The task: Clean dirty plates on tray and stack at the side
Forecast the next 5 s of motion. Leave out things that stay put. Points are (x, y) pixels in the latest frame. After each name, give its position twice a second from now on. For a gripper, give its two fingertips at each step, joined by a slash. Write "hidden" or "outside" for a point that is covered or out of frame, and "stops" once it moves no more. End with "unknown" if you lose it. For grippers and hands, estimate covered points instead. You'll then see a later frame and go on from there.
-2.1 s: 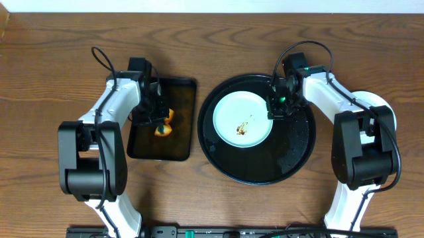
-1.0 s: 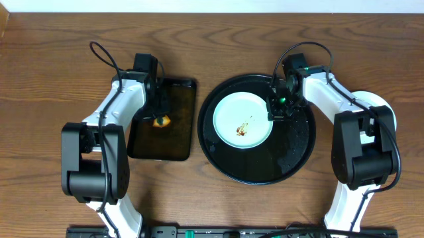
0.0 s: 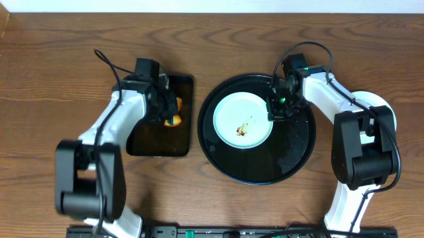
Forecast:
yellow and green sponge: (173, 112) (159, 86) (146, 67) (142, 66) (150, 88) (171, 105) (206, 100) (244, 110) (251, 120) (235, 121) (218, 110)
robot's left gripper: (171, 112)/(172, 112) (156, 89)/(157, 89) (144, 71)/(145, 71) (138, 65)/(140, 65) (149, 98)/(150, 98) (163, 105)/(164, 104) (212, 94)/(213, 95) (250, 111)/(251, 111) (255, 120)/(255, 120) (229, 123)/(230, 123) (218, 105)/(219, 105)

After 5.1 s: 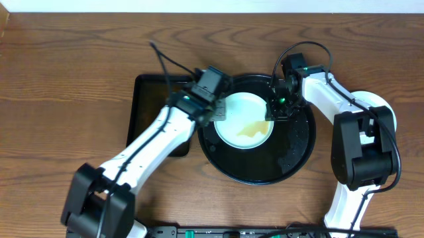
yellow and green sponge: (215, 108) (180, 107) (168, 117) (169, 122) (184, 122) stops
pale green plate: (244, 120) (244, 121) (244, 121) (244, 121) (244, 120) (244, 120) (244, 120) (244, 120) (247, 117) (262, 102) (269, 92)
black rectangular tray: (160, 116) (160, 116) (153, 117) (150, 119) (161, 119) stops
robot's left gripper: (209, 105)/(211, 105) (165, 104)/(166, 104) (174, 119)/(174, 119) (166, 120)/(167, 120) (189, 124)/(190, 124) (178, 120)/(179, 120) (173, 119)/(186, 120) (154, 113)/(177, 114) stops
robot's right gripper: (267, 119)/(274, 119) (269, 118)/(273, 118) (270, 118)/(273, 118) (271, 119)/(273, 119) (271, 120)/(273, 120) (271, 120)/(273, 120) (270, 120)/(273, 120) (270, 116)/(270, 115) (274, 109)/(274, 109) (295, 91)/(295, 91) (288, 82)/(288, 82)

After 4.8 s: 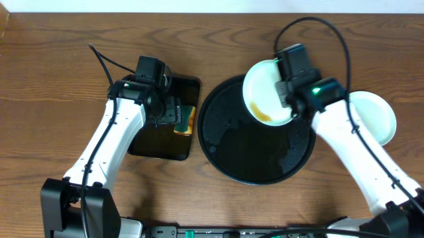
pale green plate: (272, 93) (264, 91) (257, 90) (293, 85) (364, 86) (376, 103) (369, 114) (366, 119) stops
robot's left gripper: (152, 116)/(177, 116) (152, 116)/(177, 116) (152, 116)/(177, 116) (152, 116)/(177, 116) (152, 116)/(177, 116) (152, 116)/(177, 116) (151, 116)/(178, 116) (132, 128)/(160, 124) (131, 136)/(160, 133) (125, 138)/(156, 137) (126, 138)/(156, 137)
robot's right gripper: (299, 82)/(299, 82) (277, 83)/(277, 83) (278, 82)/(278, 82) (326, 78)/(326, 78) (403, 97)/(403, 97) (411, 116)/(411, 116) (382, 107)/(394, 116) (319, 106)/(348, 116) (315, 119)/(349, 123) (319, 133)/(357, 136) (319, 135)/(356, 139)

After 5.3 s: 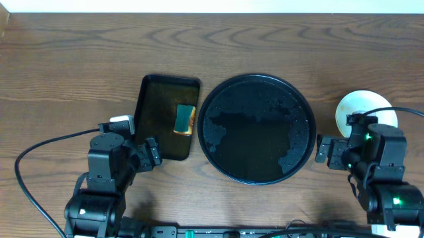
robot's left gripper: (126, 138)/(156, 137) (126, 139)/(156, 137) (126, 139)/(156, 137) (126, 139)/(156, 137) (126, 139)/(156, 137) (125, 139)/(156, 137) (115, 145)/(145, 141) (113, 134)/(143, 131) (115, 136)/(145, 134) stops
robot's right gripper: (319, 136)/(356, 139) (312, 127)/(353, 120) (304, 136)/(343, 128) (301, 139)/(338, 132) stops

